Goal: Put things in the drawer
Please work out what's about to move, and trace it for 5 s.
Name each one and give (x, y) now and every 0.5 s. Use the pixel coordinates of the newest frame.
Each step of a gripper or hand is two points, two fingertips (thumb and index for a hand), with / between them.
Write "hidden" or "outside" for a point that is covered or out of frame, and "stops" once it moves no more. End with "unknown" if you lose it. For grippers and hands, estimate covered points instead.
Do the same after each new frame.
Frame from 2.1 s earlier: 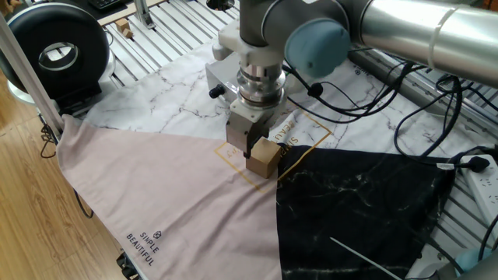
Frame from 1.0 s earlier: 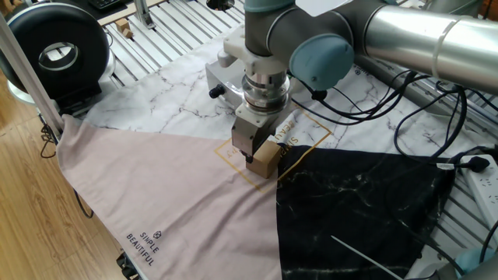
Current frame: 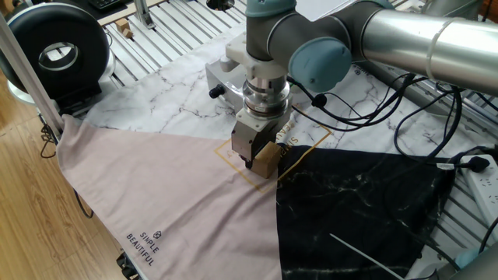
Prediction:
gripper: (253, 160)/(270, 143) (258, 154)/(264, 148) (263, 151)/(265, 150) (260, 152)/(266, 146) (258, 152)/(264, 146) (262, 150)/(264, 148) (257, 154)/(264, 148) (262, 152)/(264, 150) (259, 154)/(262, 152) (258, 157)/(264, 151) (260, 157)/(266, 152)

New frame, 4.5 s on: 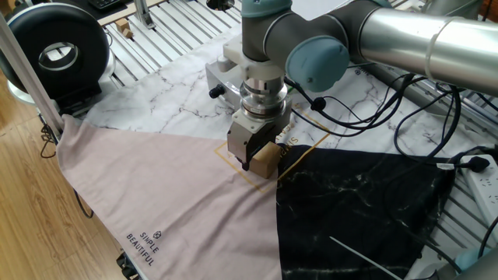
gripper: (259, 155)/(263, 153) (260, 157)/(266, 152) (263, 154)/(265, 153) (259, 157)/(264, 152) (258, 158)/(263, 154) (258, 158)/(265, 152) (261, 155)/(263, 153) (258, 156)/(265, 151) (256, 135)/(258, 133) (230, 102)/(232, 100) (208, 79)/(211, 77)

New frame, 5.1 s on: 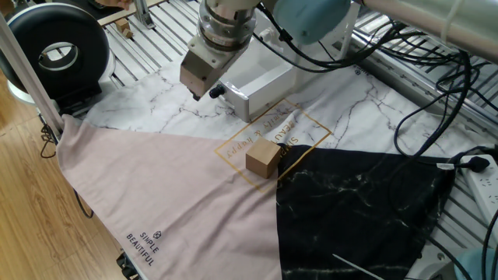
human hand: (121, 6)/(128, 9) (137, 12)/(146, 17) (157, 9)/(170, 16) (173, 11)/(190, 16) (170, 28)/(190, 21) (167, 45)/(189, 26) (163, 54)/(188, 32) (152, 46)/(182, 46) (147, 44)/(180, 51) outside outside
gripper: (210, 80)/(212, 78) (212, 83)/(214, 81) (201, 72)/(208, 65) (187, 55)/(193, 47) (184, 50)/(189, 42) (184, 48)/(188, 39) (184, 48)/(188, 39) (186, 57)/(190, 48) (201, 78)/(206, 71) (204, 90)/(210, 83) (211, 89)/(213, 87)

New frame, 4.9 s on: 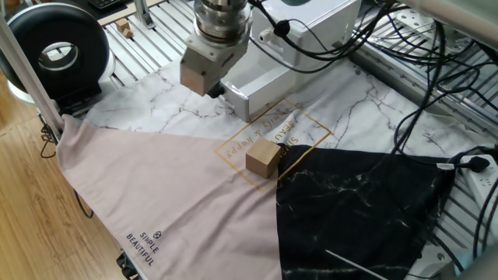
gripper: (212, 88)/(214, 86) (213, 92)/(215, 91) (226, 100)/(232, 97) (233, 106)/(240, 101) (232, 114)/(245, 104) (235, 122)/(249, 111) (236, 127)/(249, 117) (243, 128)/(249, 123) (244, 138)/(262, 122) (243, 142)/(266, 120) (249, 150)/(268, 134)

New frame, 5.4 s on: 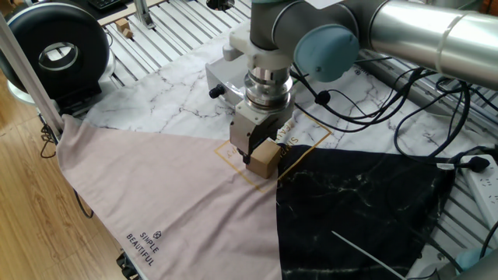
gripper: (251, 156)/(271, 140) (254, 159)/(272, 143) (254, 160)/(272, 143) (254, 160)/(272, 143) (256, 158)/(268, 146) (261, 153)/(264, 150) (261, 152)/(263, 150) (253, 155)/(265, 144) (256, 141)/(262, 135) (259, 125)/(261, 123) (248, 116)/(254, 111)

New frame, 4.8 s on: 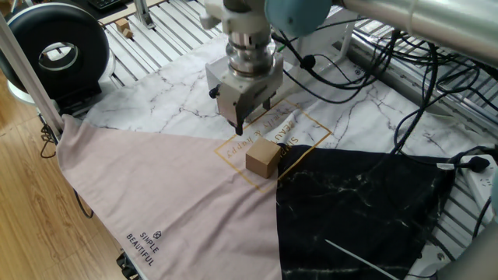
gripper: (253, 121)/(259, 115) (243, 111)/(250, 106) (220, 110)/(250, 87) (228, 90)/(230, 89) (223, 90)/(225, 89) (222, 91)/(225, 90) (221, 92)/(224, 90) (223, 93)/(226, 92) (229, 98)/(232, 97) (234, 105)/(237, 104) (246, 119)/(249, 118)

